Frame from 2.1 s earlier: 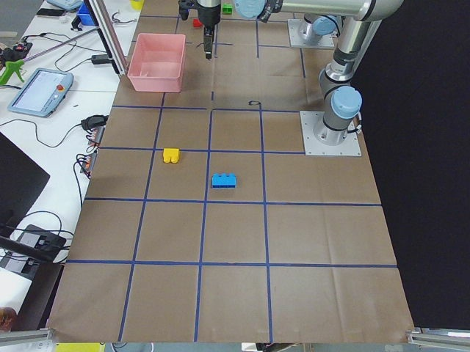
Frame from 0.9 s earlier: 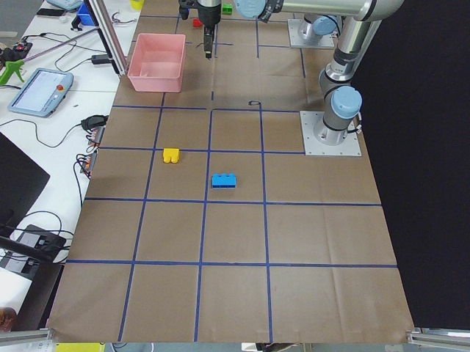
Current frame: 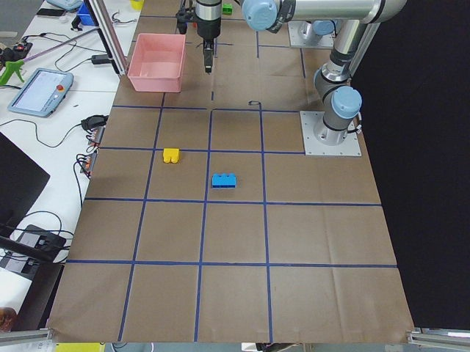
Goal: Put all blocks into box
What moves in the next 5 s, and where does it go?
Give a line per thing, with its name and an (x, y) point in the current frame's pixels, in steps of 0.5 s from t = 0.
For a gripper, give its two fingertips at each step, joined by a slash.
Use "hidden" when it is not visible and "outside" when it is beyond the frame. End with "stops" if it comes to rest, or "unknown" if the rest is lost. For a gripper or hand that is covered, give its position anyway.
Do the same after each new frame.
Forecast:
blue block: (224, 180) (224, 180) (224, 180) (224, 180) (224, 180) (224, 180) (224, 180) (224, 180) (219, 174) (211, 166) (204, 157)
robot's left gripper: (208, 76)/(208, 59) (216, 127)/(216, 106) (218, 157)/(218, 136) (216, 175)/(215, 155) (216, 185)/(214, 166) (218, 189)/(216, 171) (221, 189)/(219, 171) (220, 190)/(219, 174) (220, 189)/(219, 177) (219, 188)/(219, 176) (206, 175)/(206, 162)
robot's right gripper: outside outside outside outside outside outside outside (227, 2)/outside (228, 7)/outside (227, 10)/(228, 2) (228, 12)/(228, 5)

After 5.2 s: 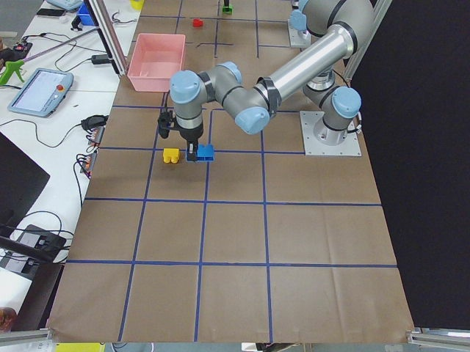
blue block: (201, 153) (183, 113) (165, 72) (164, 57) (161, 58) (158, 73) (157, 76) (157, 76) hidden hidden (157, 76)
green block: (228, 9) (228, 9) (228, 9) (228, 9) hidden hidden hidden hidden hidden (167, 24) (161, 38)
robot's left gripper: (194, 159)/(195, 146) (167, 114)/(170, 102) (159, 76)/(161, 66) (162, 62)/(162, 52) (158, 64)/(159, 55) (152, 64)/(153, 53) (147, 64)/(148, 48) (141, 77)/(141, 61) (143, 112)/(146, 95) (152, 140)/(157, 122) (161, 151)/(166, 133)
robot's right gripper: (229, 13)/(229, 5) (229, 14)/(230, 7) (229, 14)/(230, 9) (228, 12)/(228, 7) (222, 3)/outside outside outside outside (187, 1)/outside (169, 28)/(171, 23) (162, 46)/(166, 41)

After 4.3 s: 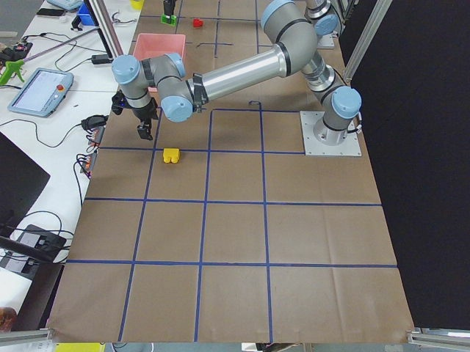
yellow block: (171, 155) (171, 155) (171, 155) (171, 155) (171, 155) (171, 155) (171, 155) (170, 154) (167, 151) (159, 119) (158, 86)
green block: (169, 20) (163, 34) (162, 48) (164, 61) stops
robot's left gripper: (149, 135)/(154, 116) (159, 148)/(164, 130) (166, 157)/(170, 141) (170, 161)/(173, 144) (171, 164)/(174, 147) (168, 165)/(171, 148) (169, 163)/(171, 150) (169, 162)/(171, 150) (163, 156)/(165, 145) (150, 130)/(153, 119) (151, 86)/(151, 76)
robot's right gripper: (174, 19)/(176, 15) (163, 42)/(166, 38) (162, 48)/(165, 42) (164, 34)/(165, 25) (181, 5)/outside (196, 9)/outside (201, 23)/(201, 15) (201, 28)/(201, 20) (200, 28)/(200, 21) (199, 27)/(199, 22) (197, 24)/(198, 21)

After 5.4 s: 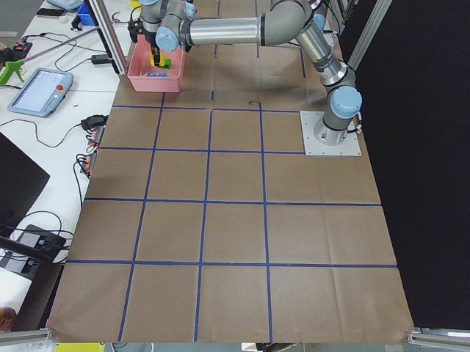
yellow block: (157, 60) (160, 63) (163, 65) (166, 67) stops
red block: hidden hidden hidden (160, 36) (160, 46) (160, 66) (160, 70) stops
robot's left gripper: (157, 67)/(155, 57) (156, 65)/(154, 53) (155, 63)/(153, 48) (163, 63)/(163, 47) (192, 61)/(194, 46) (207, 54)/(209, 40) stops
robot's right gripper: (194, 17)/(194, 14) (188, 7)/(188, 4) (179, 10)/(179, 8) (168, 29)/(170, 28) (158, 43)/(161, 42) (157, 43)/(163, 41) (169, 35)/(171, 29) (187, 16)/(187, 7) (216, 6)/outside (230, 9)/outside (229, 3)/outside

